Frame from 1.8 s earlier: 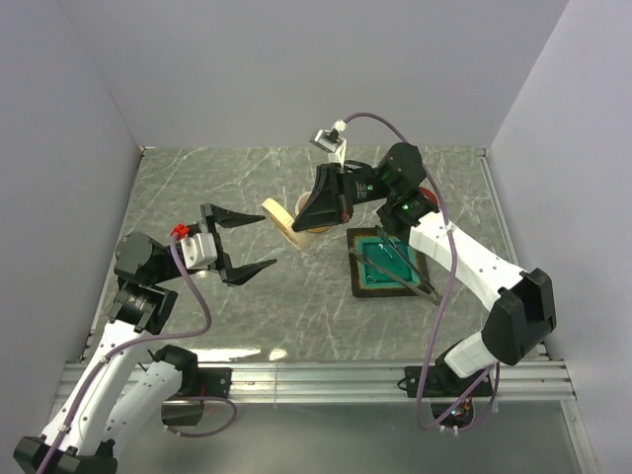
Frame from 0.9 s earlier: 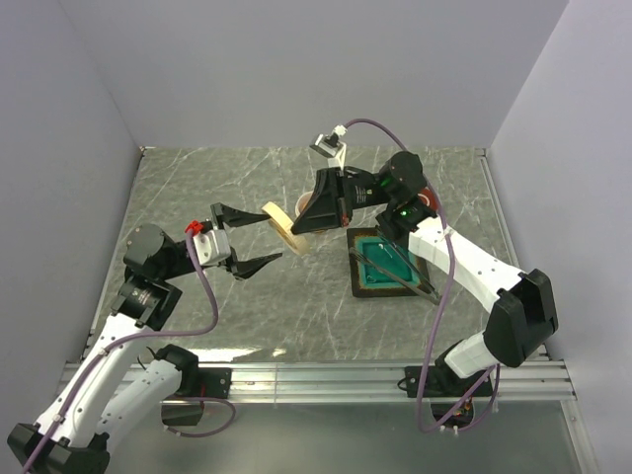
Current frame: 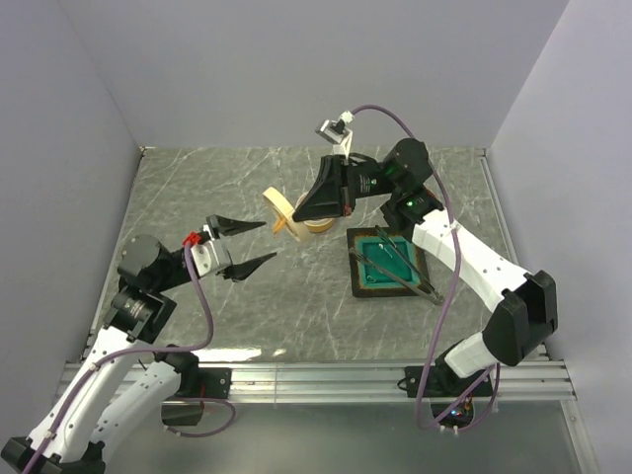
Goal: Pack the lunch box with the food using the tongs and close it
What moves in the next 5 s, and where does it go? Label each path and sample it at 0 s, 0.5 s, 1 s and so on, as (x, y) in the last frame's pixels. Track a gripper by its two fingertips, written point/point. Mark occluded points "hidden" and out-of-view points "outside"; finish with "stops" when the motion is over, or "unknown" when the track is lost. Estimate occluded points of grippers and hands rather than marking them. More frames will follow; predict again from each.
cream lid with orange handle: (286, 214) (288, 190) (291, 178) (290, 175) (288, 178) (295, 165) (302, 158) (311, 187) (318, 203) stops
robot's left gripper: (266, 222)/(276, 251) (255, 203)/(270, 226) (257, 178)/(274, 201) (267, 178)/(280, 200) (279, 178)/(285, 188) (282, 165)/(282, 166) (300, 155)/(300, 156) (308, 176)/(308, 176) (316, 194)/(316, 194) (320, 197)/(320, 197) (320, 201)/(320, 201)
robot's right gripper: (292, 216)/(292, 216) (299, 184)/(299, 184) (307, 160)/(307, 160) (306, 160)/(306, 160) (303, 164)/(303, 164) (332, 153)/(314, 162) (368, 145)/(383, 145) (403, 179)/(433, 169) (427, 176)/(460, 167) (424, 178)/(456, 169) (423, 178)/(455, 169)

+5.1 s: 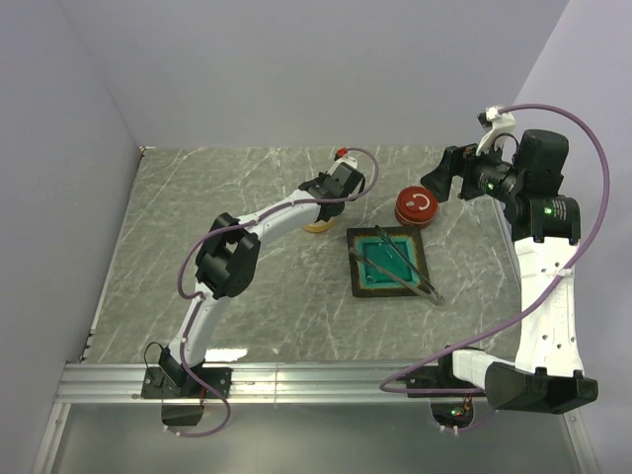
robot's left gripper: (320, 201)/(320, 201) (321, 199)/(321, 199) (320, 200)/(320, 200) (318, 200)/(318, 200) (317, 202)/(317, 202) (318, 203)/(318, 203) (317, 201)/(317, 201) (316, 203)/(321, 204) (312, 203)/(319, 204) (302, 200)/(310, 202) (292, 198)/(300, 199)

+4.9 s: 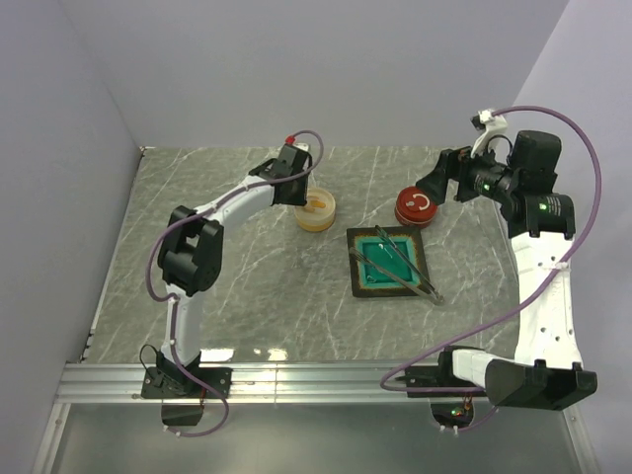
cream lid with orange handle: (315, 206) (315, 206) (315, 206) (315, 206) (315, 206) (318, 205) (336, 196) (355, 192) (362, 194) (366, 195) (373, 198)
round yellow lunch container: (316, 212) (316, 212) (316, 212) (316, 212) (316, 212) (319, 211) (336, 202) (355, 198) (362, 200) (366, 201) (373, 204)
robot's left gripper: (294, 200)/(302, 201) (242, 159)/(258, 159) (213, 183)/(227, 180) stops
robot's right gripper: (417, 183)/(446, 174) (338, 198)/(361, 181) (287, 205)/(308, 186) (290, 223)/(307, 206) (298, 216)/(309, 205) (299, 214)/(310, 204) (320, 202)/(331, 193) (345, 203)/(356, 196) (355, 211)/(363, 205) (362, 213)/(370, 208) (369, 215)/(376, 211)

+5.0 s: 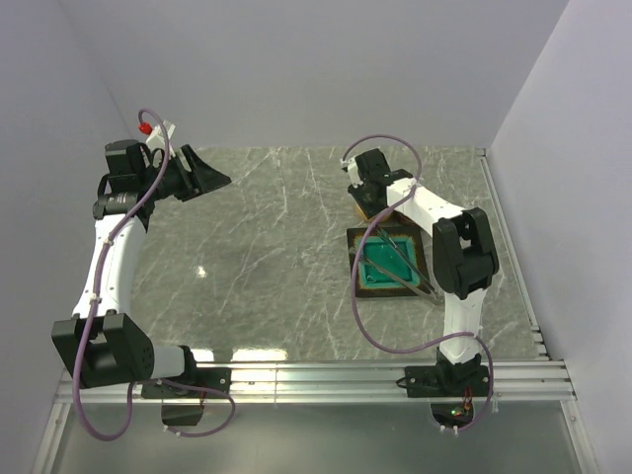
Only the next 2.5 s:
robot's left gripper: (217, 184)/(230, 179) (217, 184)/(230, 179) (217, 185)/(230, 179) (207, 187)/(229, 182) (190, 215)/(220, 215) (190, 246)/(223, 251)
robot's right gripper: (370, 215)/(376, 211) (372, 220)/(378, 216) (373, 223)/(383, 216) (358, 187)/(384, 174) (403, 199)/(435, 191) (405, 258)/(435, 250)

